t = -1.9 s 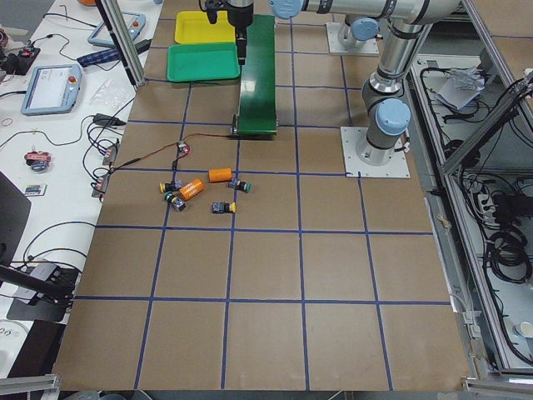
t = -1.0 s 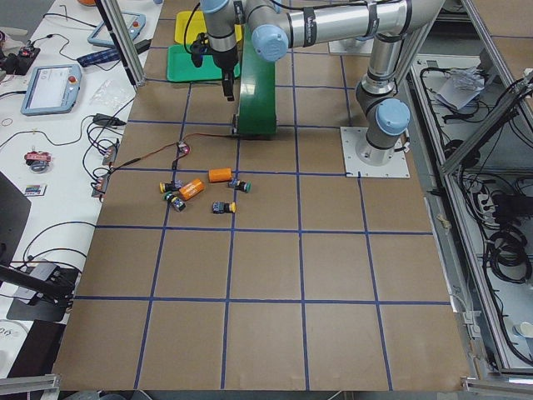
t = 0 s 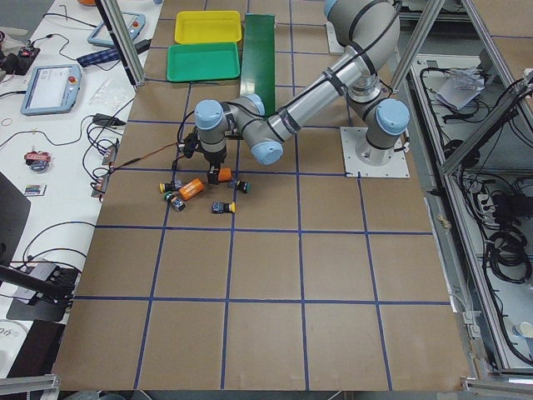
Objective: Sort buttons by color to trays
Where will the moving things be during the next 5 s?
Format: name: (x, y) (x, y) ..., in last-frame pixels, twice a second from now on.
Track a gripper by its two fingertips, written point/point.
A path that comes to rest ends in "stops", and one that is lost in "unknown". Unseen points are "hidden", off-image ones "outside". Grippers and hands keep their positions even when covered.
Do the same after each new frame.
plain orange cylinder: (220, 175) (219, 173) (219, 171) (229, 154) (249, 124) (254, 111) (257, 108) (259, 107) (259, 104) (258, 100) (258, 97)
robot's left gripper: (217, 182)/(222, 163) (218, 189)/(221, 169) (220, 185)/(222, 172) (223, 158)/(228, 149) (243, 128)/(254, 123) (249, 112)/(261, 110) (254, 113)/(265, 111) (248, 110)/(269, 106) (227, 109)/(248, 104) (205, 151)/(223, 137) (196, 182)/(206, 163)

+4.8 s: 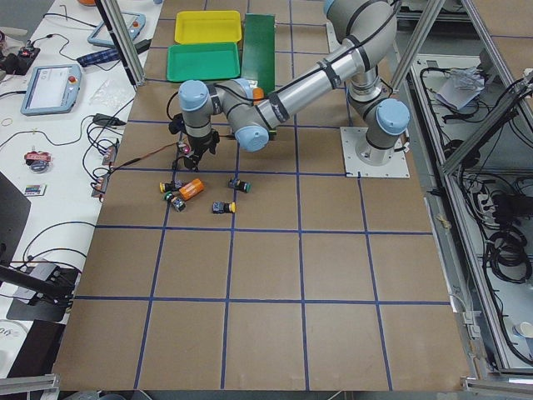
plain orange cylinder: (258, 98) (258, 95) (258, 91) (258, 88) (258, 85) (258, 81) (258, 78) (258, 75) hidden hidden hidden
orange cylinder with white print: (192, 189) (192, 189) (191, 189) (191, 186) (190, 183) (207, 158) (226, 131) (245, 104) (250, 102) (253, 103) (255, 104)
robot's left gripper: (197, 170)/(212, 154) (193, 191)/(197, 171) (195, 196)/(186, 178) (199, 198)/(187, 181) (195, 188)/(189, 179) (215, 170)/(212, 159) (231, 136)/(235, 126) (240, 108)/(250, 102) (252, 105)/(263, 104) (251, 109)/(263, 108) (235, 95)/(257, 97)

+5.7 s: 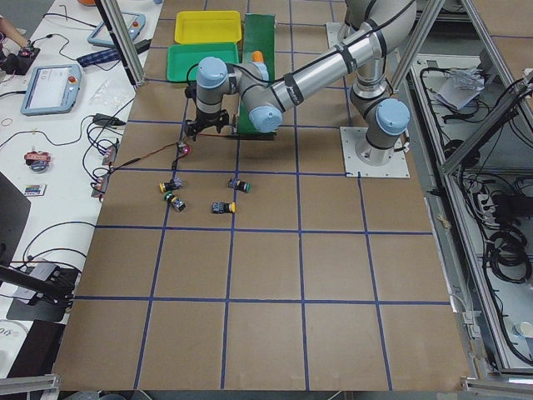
plain orange cylinder: (258, 61) (258, 58) (258, 55) (258, 52) (259, 49) (259, 46) (259, 43) (259, 40) (259, 37) (259, 35) (259, 32)
orange cylinder with white print: hidden hidden hidden (256, 88) (256, 84) (257, 81) hidden hidden hidden hidden (257, 65)
green push button: (240, 185) (240, 185) (240, 185) (240, 185) (238, 173) (237, 161) (245, 139) (254, 117) (259, 102) (261, 100) hidden
robot's left gripper: (196, 139)/(218, 132) (206, 176)/(220, 159) (224, 189)/(229, 169) (238, 193)/(242, 175) (241, 190)/(242, 183) (237, 165)/(238, 158) (246, 120)/(247, 113) (258, 108)/(257, 102) (262, 110)/(262, 102) (254, 107)/(252, 89) (235, 141)/(231, 122)

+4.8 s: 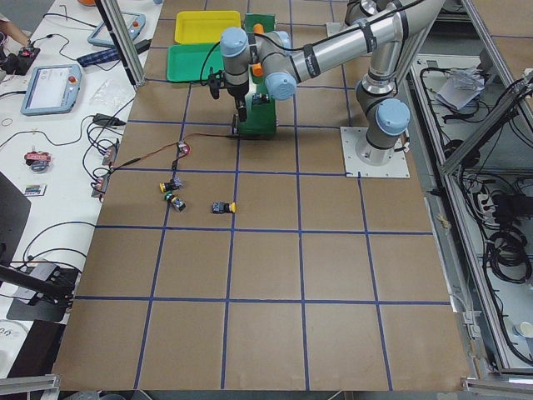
plain orange cylinder: (259, 33) (259, 30) (259, 28) (259, 25) (259, 23) (259, 20) (259, 17) (259, 15) (258, 12) hidden hidden
orange cylinder with white print: (257, 67) (257, 63) (257, 60) (257, 57) (257, 54) (257, 51) (257, 48) (257, 45) hidden hidden (257, 35)
green push button: (261, 99) hidden hidden (261, 87) (261, 84) (261, 82) hidden hidden hidden hidden (261, 64)
yellow push button: (223, 208) (223, 208) (223, 208) (224, 207) (225, 204) (231, 188) (245, 148) (257, 113) (260, 107) hidden hidden
robot's left gripper: (243, 121)/(239, 102) (231, 169)/(226, 150) (229, 202)/(225, 181) (222, 215)/(221, 194) (224, 215)/(224, 199) (229, 197)/(230, 188) (247, 148)/(246, 140) (258, 118)/(256, 110) (261, 112)/(259, 104) (243, 107)/(240, 90) (204, 132)/(205, 112)
robot's right gripper: outside outside outside outside outside outside outside (275, 6)/outside (269, 21)/(270, 11) (267, 34)/(269, 23) (264, 45)/(266, 34)

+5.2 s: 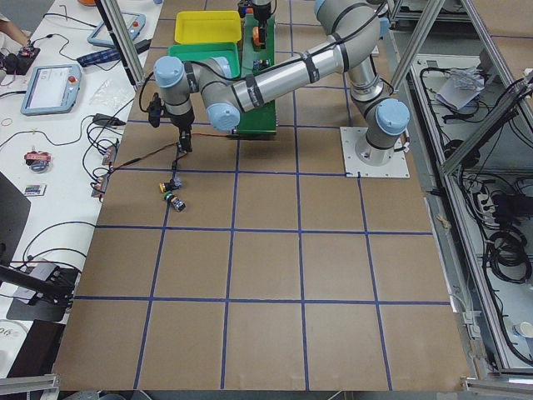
orange cylinder with white print: (257, 35) (257, 33) hidden hidden hidden hidden (258, 21) (258, 18) (258, 15) (258, 13) (257, 11)
green push button: (261, 64) (261, 62) (261, 60) (261, 57) hidden hidden hidden hidden (217, 53) stops
yellow push button: (171, 186) (171, 186) (171, 186) (171, 186) (187, 163) (204, 141) (221, 118) (234, 114) (248, 110) hidden hidden
robot's left gripper: (191, 149)/(191, 129) (176, 176)/(170, 156) (175, 192)/(167, 174) (179, 196)/(171, 178) (180, 192)/(175, 182) (192, 162)/(189, 154) (228, 123)/(226, 115) (246, 106)/(246, 98) (255, 113)/(255, 106) (261, 117)/(260, 103) (244, 114)/(243, 96)
robot's right gripper: (264, 49)/(265, 38) (264, 56)/(265, 44) (264, 61)/(266, 49) (264, 64)/(265, 55) (255, 53)/(256, 49) (236, 46)/(236, 42) (222, 53)/(223, 49) (219, 52)/(220, 48) (220, 50)/(220, 46) (220, 50)/(221, 39) (234, 37)/(235, 25)

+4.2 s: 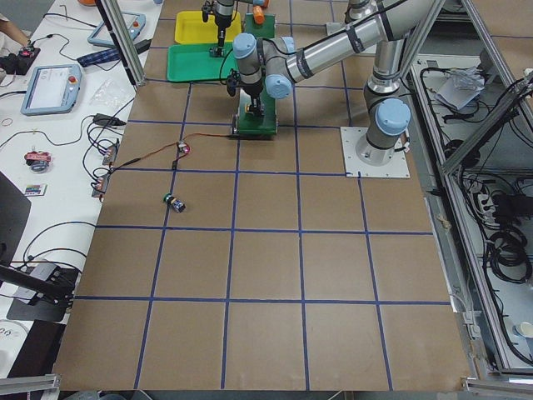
yellow push button: hidden hidden hidden (261, 63) (261, 60) (261, 57) (259, 51) (249, 37) (239, 22) (232, 15) (229, 15)
yellow push button: (254, 108) hidden hidden hidden (257, 95) (257, 92) (257, 89) hidden hidden hidden hidden
green push button: (174, 202) (174, 202) (174, 202) (174, 202) (174, 202) (174, 202) (181, 193) (207, 160) (234, 126) (249, 110) (253, 109)
robot's left gripper: (259, 115)/(259, 107) (257, 113)/(256, 97) (225, 128)/(224, 110) (190, 175)/(197, 155) (173, 209)/(186, 190) (169, 214)/(183, 197) (182, 202)/(187, 195) (211, 162)/(213, 155) (241, 124)/(241, 118) (259, 115)/(258, 109) (259, 113)/(258, 106)
robot's right gripper: (220, 51)/(220, 43) (224, 46)/(225, 34) (246, 33)/(247, 21) (257, 42)/(258, 31) (258, 52)/(259, 41) (259, 60)/(260, 49) (259, 62)/(259, 54) (252, 51)/(252, 46) (236, 27)/(236, 22) (228, 19)/(227, 14) (225, 19)/(225, 14)

